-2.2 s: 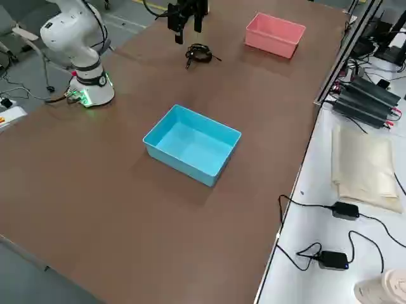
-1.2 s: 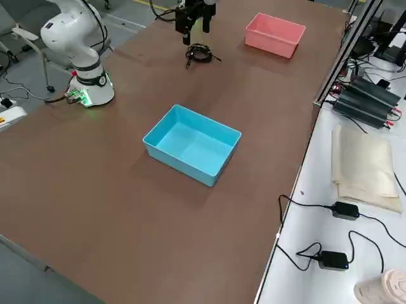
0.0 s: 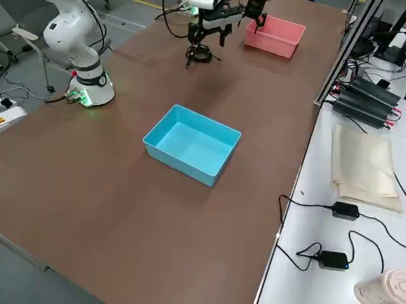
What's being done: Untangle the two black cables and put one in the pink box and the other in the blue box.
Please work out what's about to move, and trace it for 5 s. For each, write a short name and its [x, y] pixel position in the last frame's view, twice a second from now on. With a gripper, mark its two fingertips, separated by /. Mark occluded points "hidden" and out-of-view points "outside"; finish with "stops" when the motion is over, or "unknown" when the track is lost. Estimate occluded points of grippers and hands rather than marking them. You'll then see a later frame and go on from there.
coiled black cable: [202, 54] [202, 54] [202, 54] [202, 54] [203, 54] [203, 54] [219, 48] [238, 39] [249, 32] [248, 29] [245, 27]
thin black cable: [193, 56] [193, 56] [193, 56] [193, 56] [193, 55] [194, 55] [209, 50] [228, 43] [238, 38] [235, 35] [232, 33]
left gripper: [197, 48]/[222, 46] [202, 52]/[227, 50] [206, 55]/[230, 54] [206, 55]/[230, 55] [206, 55]/[230, 55] [206, 55]/[230, 55] [207, 53]/[231, 53] [208, 51]/[233, 51] [211, 46]/[235, 46] [215, 40]/[238, 41] [216, 41]/[238, 42]
right gripper: [239, 27]/[255, 33] [222, 37]/[238, 43] [208, 46]/[224, 52] [205, 49]/[220, 55] [206, 51]/[216, 55] [207, 52]/[212, 55] [222, 47]/[226, 48] [241, 39]/[245, 41] [252, 33]/[255, 34] [251, 30]/[254, 31] [249, 28]/[252, 29]

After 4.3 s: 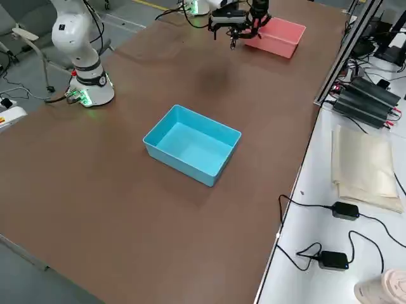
coiled black cable: [249, 30] [246, 28] [244, 26] [242, 24] [242, 24] [242, 24] [244, 22] [252, 19] [261, 15] [270, 11] [274, 18]
thin black cable: [236, 35] [233, 34] [231, 33] [228, 31] [228, 31] [229, 31] [231, 29] [227, 38] [223, 49] [218, 59] [211, 83]
left gripper: [215, 40]/[238, 41] [216, 41]/[238, 42] [216, 41]/[237, 43] [217, 42]/[237, 44] [220, 43]/[232, 44] [223, 44]/[228, 45] [226, 43]/[229, 43] [223, 50]/[225, 50] [218, 59]/[221, 60] [213, 68]/[217, 69] [208, 91]/[211, 92]
right gripper: [252, 30]/[255, 32] [250, 29]/[253, 30] [248, 27]/[251, 28] [246, 25]/[249, 27] [246, 25]/[249, 27] [246, 25]/[249, 26] [248, 24]/[251, 25] [256, 21]/[260, 22] [267, 18]/[270, 19] [278, 15]/[281, 16] [281, 18]/[285, 19]

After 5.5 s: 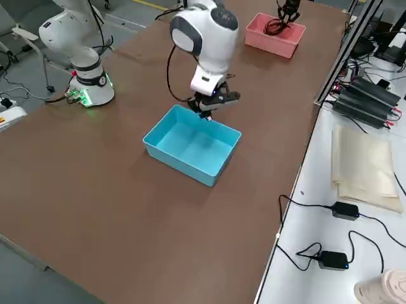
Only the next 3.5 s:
coiled black cable: [275, 27] [278, 34] stops
thin black cable: [204, 109] [202, 120] [199, 131] [196, 140] [193, 146] [189, 149] stops
left gripper: [202, 117]/[205, 118] [201, 132]/[204, 133] [199, 144]/[202, 146] [196, 151]/[200, 153] [194, 149]/[205, 149] [192, 143]/[214, 139] [193, 99]/[214, 91] [194, 55]/[214, 42]
right gripper: [282, 22]/[287, 24] [283, 9]/[297, 12] outside outside outside outside outside outside

